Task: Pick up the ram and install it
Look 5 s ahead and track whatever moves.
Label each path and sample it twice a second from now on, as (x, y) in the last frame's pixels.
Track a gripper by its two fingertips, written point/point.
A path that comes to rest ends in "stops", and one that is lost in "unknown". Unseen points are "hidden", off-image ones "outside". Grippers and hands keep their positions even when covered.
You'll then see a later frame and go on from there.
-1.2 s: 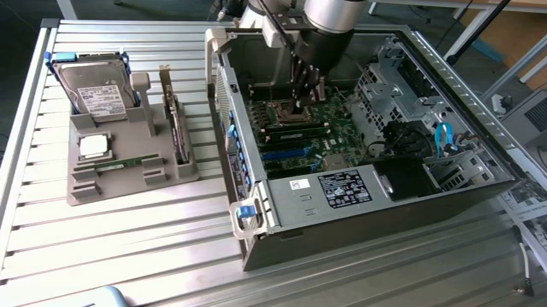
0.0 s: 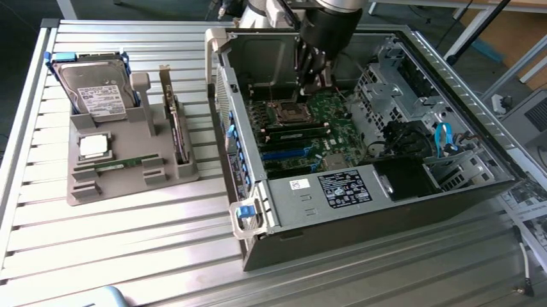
black robot gripper: (299, 101)/(303, 101) (301, 98)/(304, 97) (302, 94)/(306, 93) (304, 90)/(307, 90) (306, 86)/(309, 86) (307, 84)/(310, 84) (308, 83)/(311, 83) (309, 82)/(313, 82) (314, 81)/(318, 81) (320, 81)/(323, 81) (323, 81)/(327, 81)

